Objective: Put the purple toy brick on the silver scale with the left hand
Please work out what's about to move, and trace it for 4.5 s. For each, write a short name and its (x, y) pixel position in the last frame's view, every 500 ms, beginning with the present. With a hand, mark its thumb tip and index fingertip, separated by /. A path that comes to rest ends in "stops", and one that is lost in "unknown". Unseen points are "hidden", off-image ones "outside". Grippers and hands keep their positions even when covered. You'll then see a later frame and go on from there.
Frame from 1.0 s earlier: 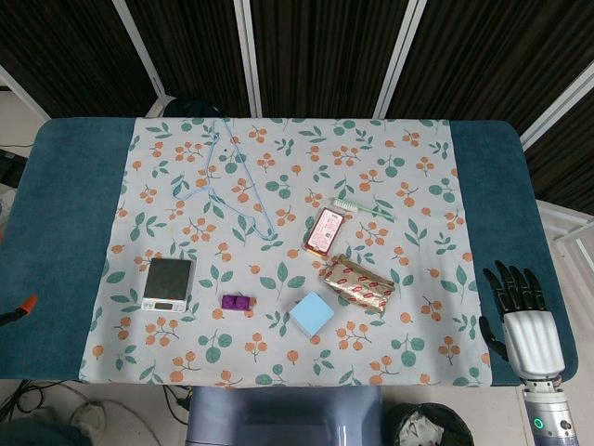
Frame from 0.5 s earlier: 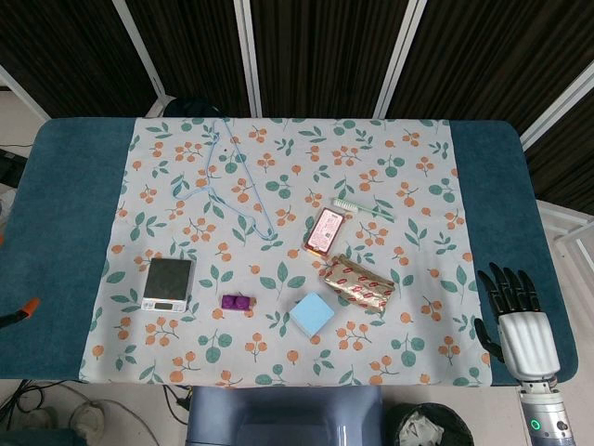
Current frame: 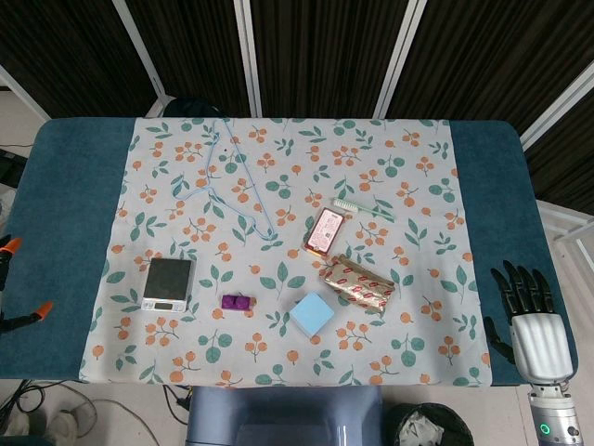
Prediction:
purple toy brick: (236, 302) (236, 302) (236, 302) (236, 302) (236, 302) (235, 302) (233, 301) (217, 282) (175, 279) (163, 275)
left robot hand: (51, 303)/(20, 239) (121, 290)/(124, 223) (188, 306)/(207, 251) (231, 321)/(247, 280) (239, 318)/(251, 288) (236, 314)/(247, 288) (234, 311)/(244, 288) (218, 292)/(226, 269) (175, 289)/(185, 267) (162, 286)/(171, 263)
right robot hand: (487, 317)/(492, 269) (493, 316)/(499, 268) (494, 315)/(501, 266) (499, 313)/(509, 265) (503, 312)/(513, 263) (503, 312)/(513, 263) (503, 311)/(513, 263) (503, 311)/(513, 263) (497, 312)/(506, 265) (496, 312)/(505, 264)

